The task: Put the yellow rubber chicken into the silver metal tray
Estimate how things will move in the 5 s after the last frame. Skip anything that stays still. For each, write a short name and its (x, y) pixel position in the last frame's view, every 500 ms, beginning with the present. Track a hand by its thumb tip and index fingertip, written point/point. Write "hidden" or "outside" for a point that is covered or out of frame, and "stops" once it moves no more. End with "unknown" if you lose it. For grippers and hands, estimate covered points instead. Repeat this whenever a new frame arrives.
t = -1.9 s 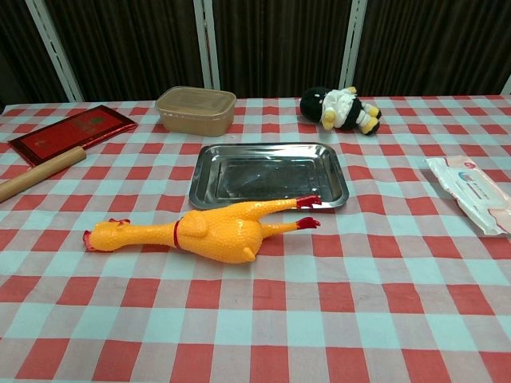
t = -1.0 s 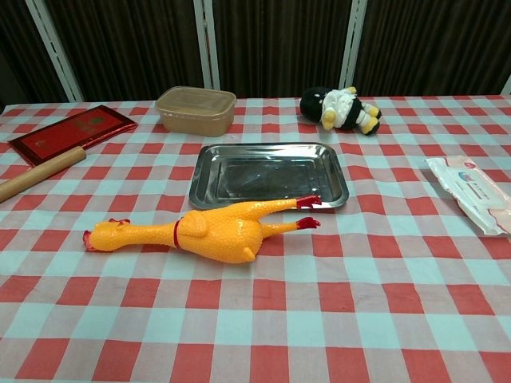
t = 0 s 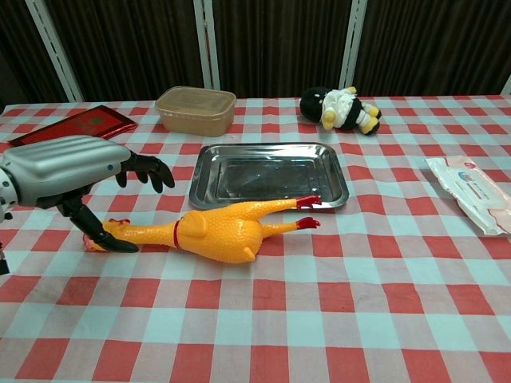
yellow rubber chicken: (204, 231) (204, 231) (204, 231) (204, 229) (224, 217) (257, 152) (303, 94) (367, 96) (421, 107) (437, 112) (433, 118)
left robot hand: (137, 249)/(172, 186) (159, 255)/(182, 203) (176, 257)/(190, 214) (182, 255)/(190, 215) (200, 229)/(205, 194) (224, 164)/(232, 124) (267, 106)/(277, 61) (331, 109)/(339, 54) (387, 121)/(394, 64) (400, 128)/(409, 69) (396, 133)/(405, 74)
right robot hand: outside outside outside outside outside outside outside (495, 150)/(442, 46) (466, 165)/(416, 67) (458, 171)/(410, 78) (454, 172)/(432, 93)

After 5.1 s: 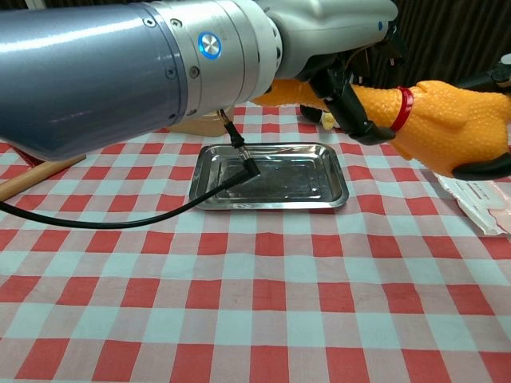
yellow rubber chicken: (432, 120) (430, 125) (432, 125) (436, 128) (433, 131) (436, 135) (434, 133) (433, 135) (425, 132) (374, 129) (274, 132)
left robot hand: (395, 134)/(403, 75) (392, 141)/(401, 80) (394, 142)/(404, 83) (398, 140)/(405, 82) (391, 142)/(401, 86) (396, 149)/(400, 105) (394, 151)/(402, 105) (394, 152)/(401, 107) (387, 147)/(391, 104) (343, 143)/(345, 101) (255, 145)/(255, 113)
right robot hand: (453, 172)/(438, 96) (447, 168)/(436, 97) (451, 166)/(437, 93) (466, 180)/(426, 93) (481, 196)/(428, 98) (469, 183)/(446, 104) (463, 176)/(443, 102) (469, 180)/(446, 105) (490, 192)/(434, 99) outside outside

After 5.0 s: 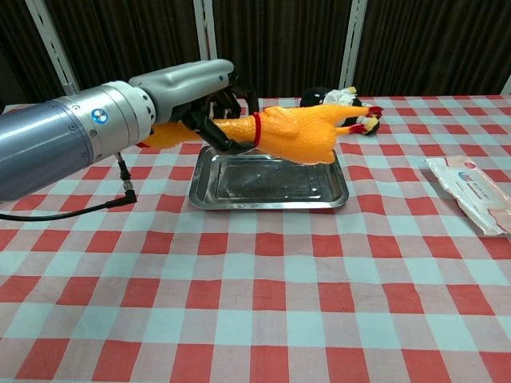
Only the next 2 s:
yellow rubber chicken: (274, 132) (255, 156) (270, 157) (267, 172) (267, 170)
left robot hand: (255, 145)/(255, 113) (241, 167)/(237, 142) (255, 165)/(258, 123) (239, 170)/(249, 99) (221, 158)/(230, 85)

